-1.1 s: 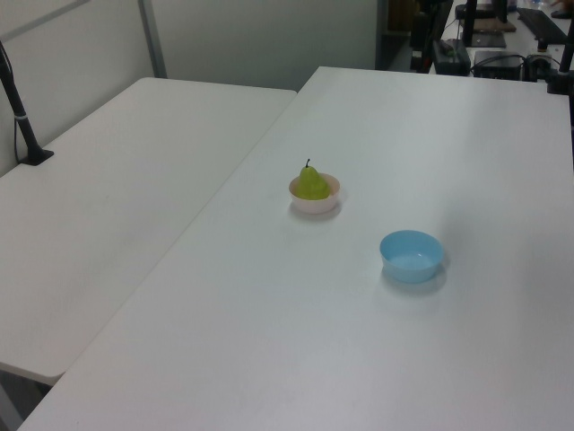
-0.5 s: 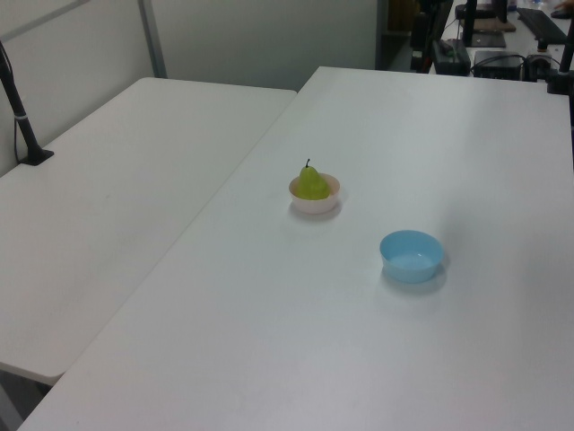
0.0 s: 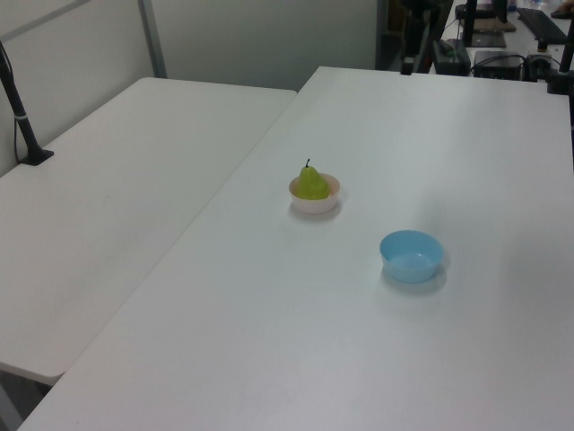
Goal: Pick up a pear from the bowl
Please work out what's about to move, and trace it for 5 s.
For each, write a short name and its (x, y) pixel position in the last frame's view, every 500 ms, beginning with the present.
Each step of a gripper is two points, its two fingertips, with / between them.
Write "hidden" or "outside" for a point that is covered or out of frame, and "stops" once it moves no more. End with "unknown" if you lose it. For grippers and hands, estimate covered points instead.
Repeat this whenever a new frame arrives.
green pear: (312, 186) (312, 186) (312, 186) (312, 186) (312, 186) (311, 187) (310, 174) (317, 136) (336, 88) (361, 71) (381, 74)
gripper: (405, 61)/(405, 75) (350, 105)/(347, 122) (326, 152)/(320, 173) (317, 167)/(310, 188) (312, 178)/(305, 197) (310, 182)/(305, 195) (307, 173)/(302, 186) (315, 128)/(309, 140) (336, 80)/(329, 91) (359, 63)/(355, 73) (382, 68)/(379, 78)

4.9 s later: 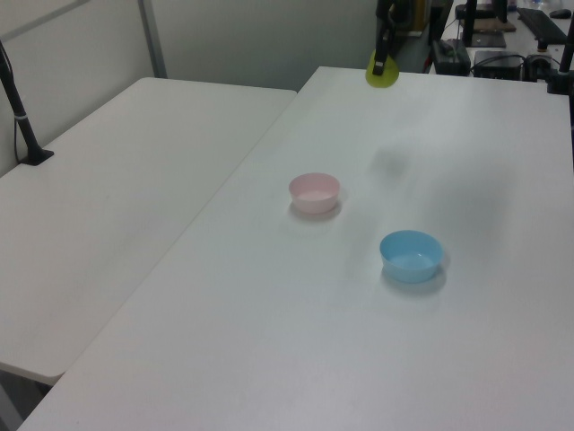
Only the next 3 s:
green pear: (382, 69) (378, 98) (376, 120) (376, 126) stops
gripper: (380, 65)/(376, 75) (378, 94)/(374, 103) (375, 117)/(371, 127) (376, 121)/(371, 131) (377, 114)/(370, 130) (378, 76)/(371, 91) (409, 30)/(407, 44)

